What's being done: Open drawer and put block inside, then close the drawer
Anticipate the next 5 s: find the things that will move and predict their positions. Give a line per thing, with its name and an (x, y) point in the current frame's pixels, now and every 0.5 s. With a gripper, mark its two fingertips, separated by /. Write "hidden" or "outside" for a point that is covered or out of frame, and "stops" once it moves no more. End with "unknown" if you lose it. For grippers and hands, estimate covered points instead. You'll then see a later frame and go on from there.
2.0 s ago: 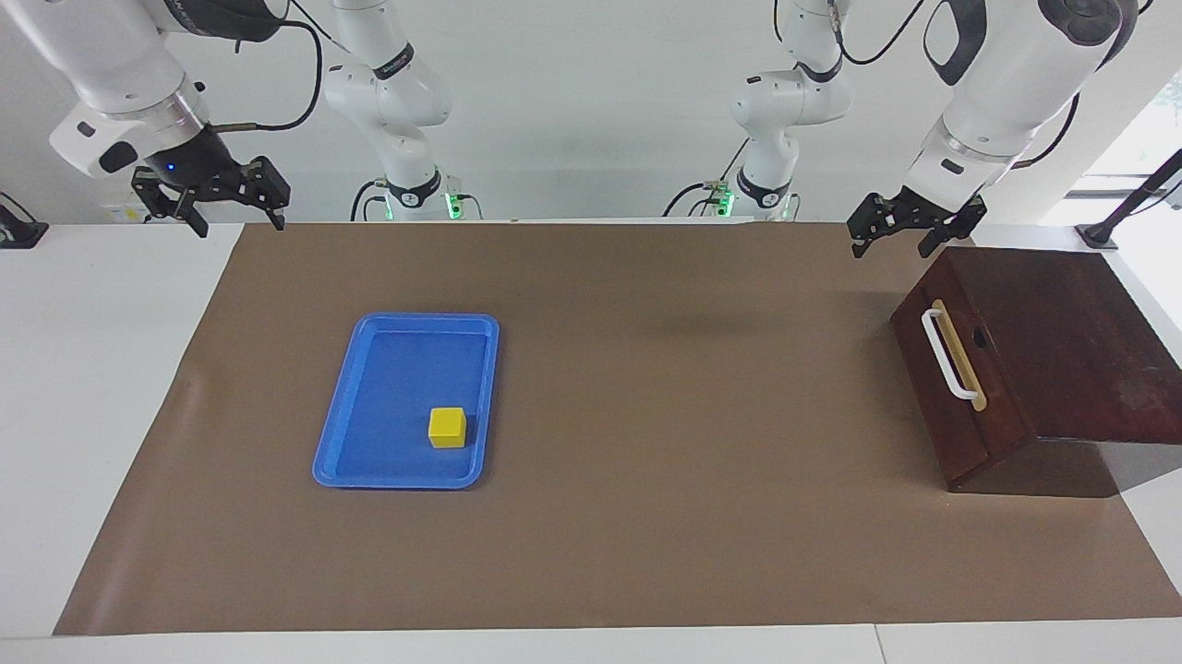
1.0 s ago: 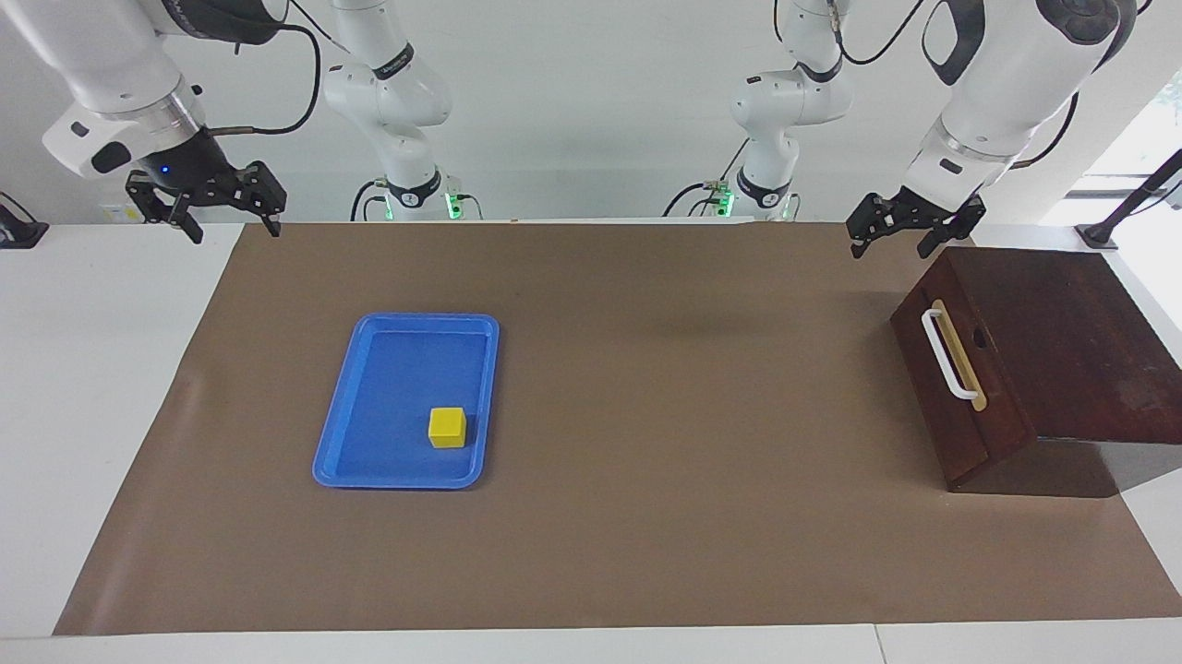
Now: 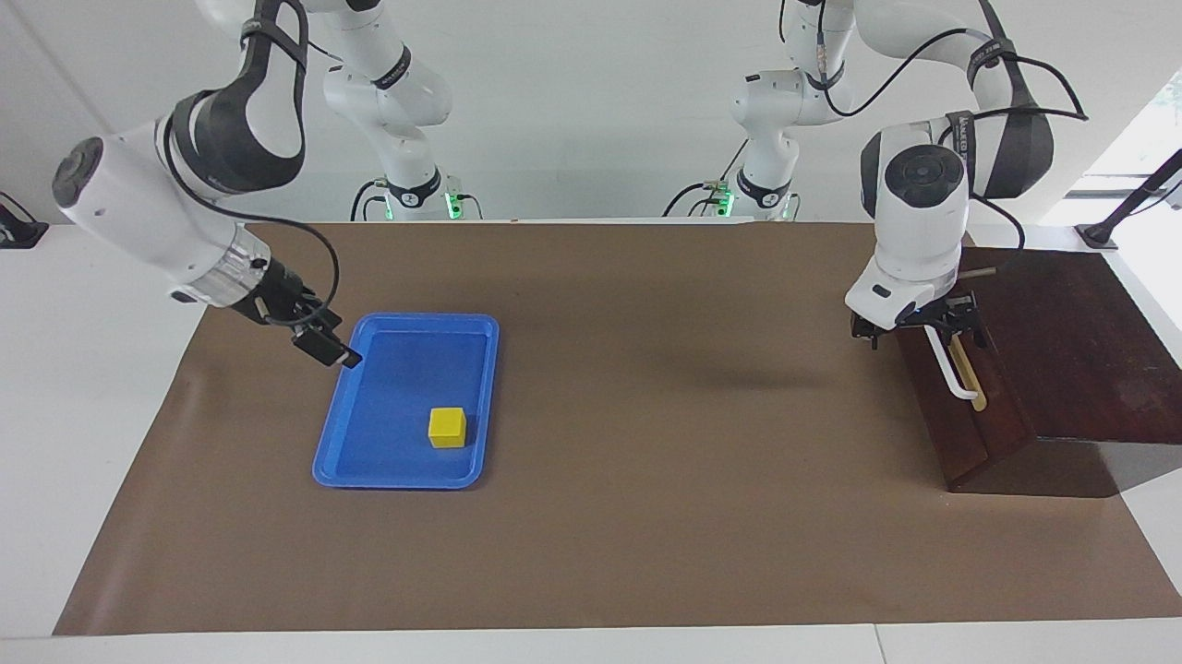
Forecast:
wooden drawer with white handle: (1005, 356) (1005, 356) (1005, 356) (1005, 356) (1005, 356) (996, 356) (972, 356) (951, 356) stops
robot's left gripper: (879, 343)/(945, 339) (894, 363)/(958, 358) (894, 363)/(955, 356) (893, 364)/(952, 356) (892, 367)/(952, 359) (884, 368)/(943, 362) (855, 369)/(913, 363) (834, 364)/(890, 360) (824, 360)/(880, 357) (827, 359)/(883, 355) (836, 343)/(897, 338)
robot's right gripper: (338, 326)/(357, 361) (396, 369)/(399, 416) (408, 390)/(409, 439) (421, 407)/(422, 456) (429, 408)/(428, 458) (444, 410)/(444, 460) (445, 409)/(445, 459) (445, 409)/(445, 458) (445, 405)/(445, 454) stops

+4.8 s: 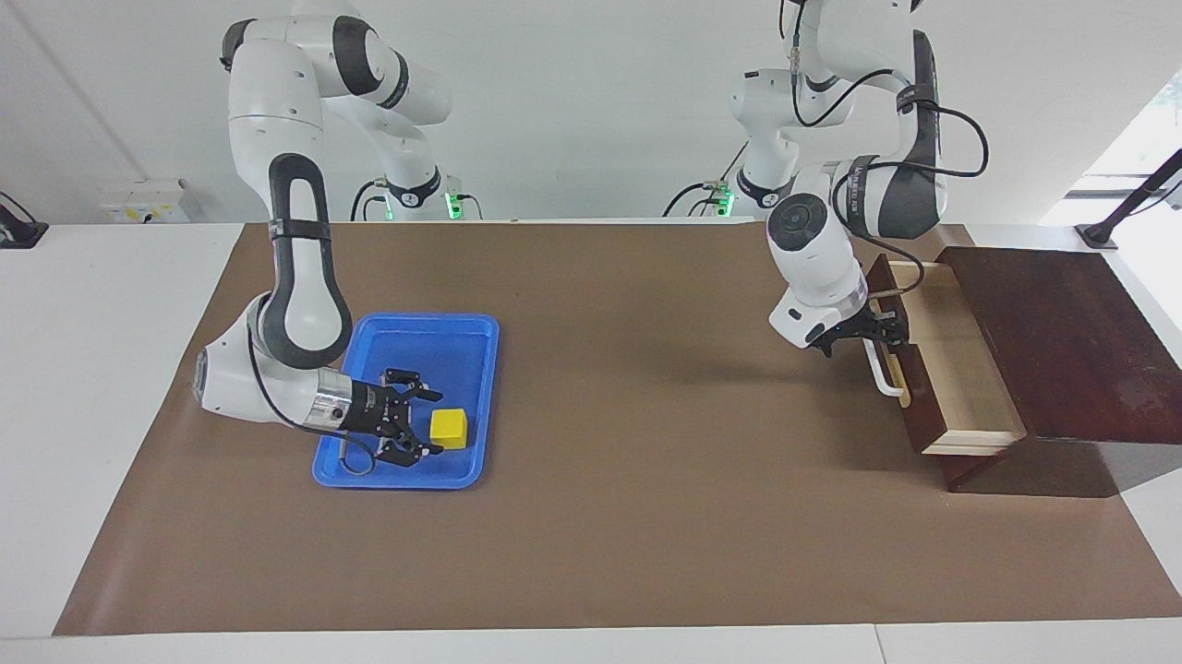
yellow block: (447, 426) (447, 426) (447, 426) (448, 426) (454, 421) (523, 384) (597, 356) (633, 347) (647, 345) stops
robot's left gripper: (833, 353)/(891, 348) (831, 331)/(895, 324) (814, 317)/(874, 300) (778, 309)/(825, 281) (748, 307)/(776, 267) (737, 310)/(748, 265) (742, 329)/(738, 281) (717, 366)/(710, 314) (694, 356)/(687, 305) (691, 362)/(682, 310) (683, 382)/(674, 330)
robot's right gripper: (440, 401)/(441, 449) (439, 404)/(440, 450) (441, 406)/(441, 449) (445, 414)/(445, 442) (443, 411)/(443, 441) (517, 360)/(519, 391) (591, 341)/(594, 372) (624, 331)/(627, 362) (639, 330)/(641, 361) stops

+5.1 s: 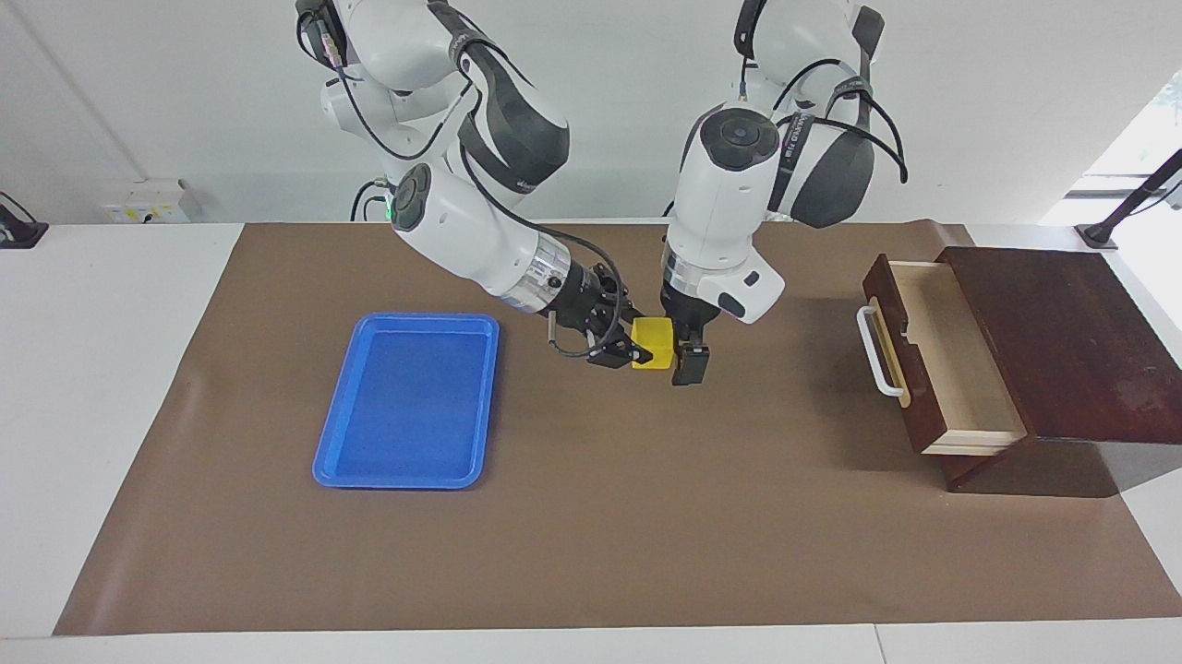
yellow block: (652, 343) (653, 342) (653, 342) (654, 341) (654, 341) (704, 356) (828, 365) (937, 365) (965, 355) (959, 351) (950, 343)
robot's left gripper: (682, 381)/(673, 330) (672, 374)/(664, 323) (669, 368)/(663, 328) (669, 366)/(665, 336) (669, 367)/(664, 337) (713, 378)/(706, 347) (847, 401)/(838, 368) (966, 392)/(955, 359) (983, 383)/(973, 352) (972, 377)/(964, 348) (961, 368)/(953, 340)
robot's right gripper: (643, 327)/(646, 358) (643, 327)/(646, 358) (645, 325)/(648, 356) (646, 324)/(649, 355) (639, 314)/(641, 367) (546, 344)/(541, 400) (403, 332)/(426, 373) (289, 302)/(344, 319) (225, 239)/(297, 241) (235, 237)/(303, 237) (220, 249)/(289, 250)

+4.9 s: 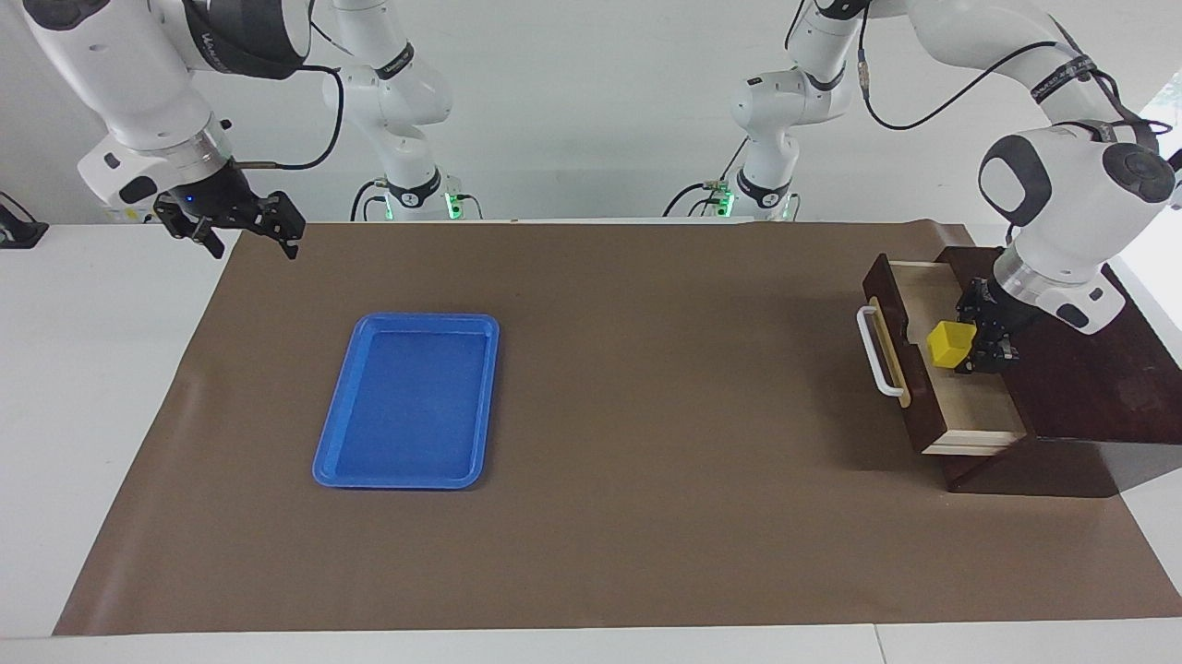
yellow block: (951, 343) (944, 342) (936, 341) (931, 342) (929, 343) (927, 343) (927, 343) (927, 343) (928, 343) hidden hidden
wooden drawer with white handle: (942, 356) (942, 356) (942, 356) (942, 356) (942, 356) (942, 356) (942, 356) (942, 356) (942, 356) (969, 356) (996, 356)
robot's left gripper: (964, 369)/(957, 341) (952, 365)/(945, 338) (949, 366)/(942, 339) (936, 365)/(929, 339) (933, 365)/(926, 339) (943, 369)/(930, 328) (979, 338)/(960, 293) (938, 326)/(924, 280) (878, 365)/(863, 320) (925, 375)/(909, 331) (971, 367)/(954, 324)

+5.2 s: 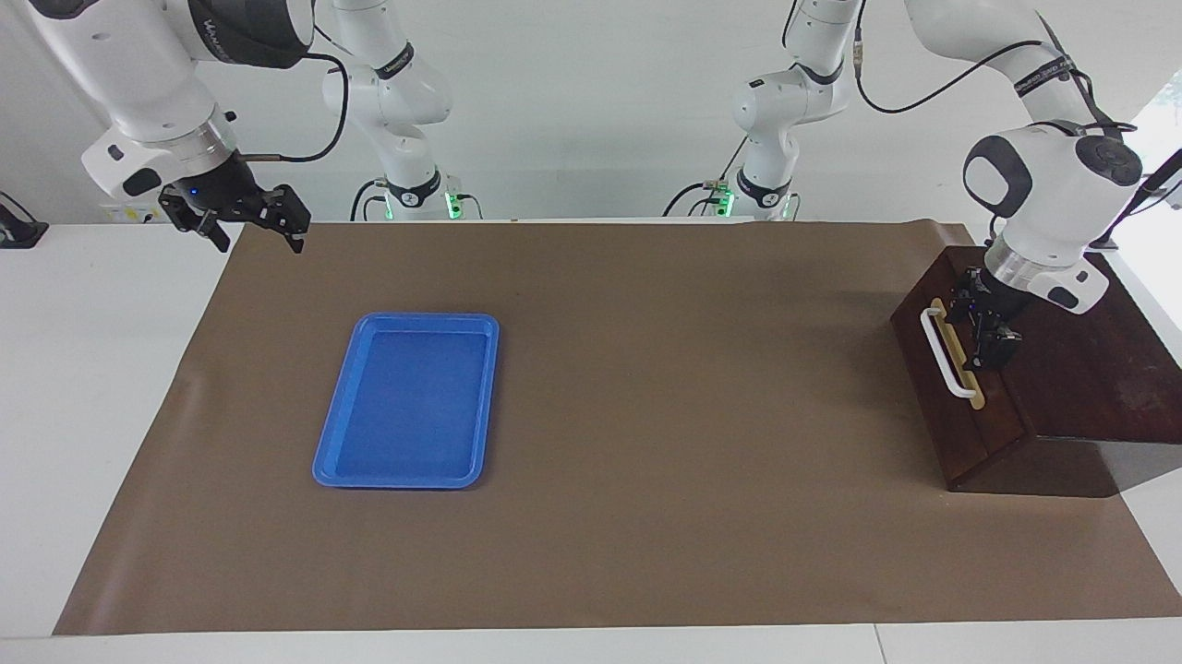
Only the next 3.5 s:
robot's left gripper: (972, 367)/(954, 323) (975, 366)/(957, 323) (975, 323)/(971, 282) (957, 291)/(981, 258) (937, 270)/(981, 248) (912, 260)/(967, 249) (885, 259)/(943, 252) (877, 249)/(937, 245)

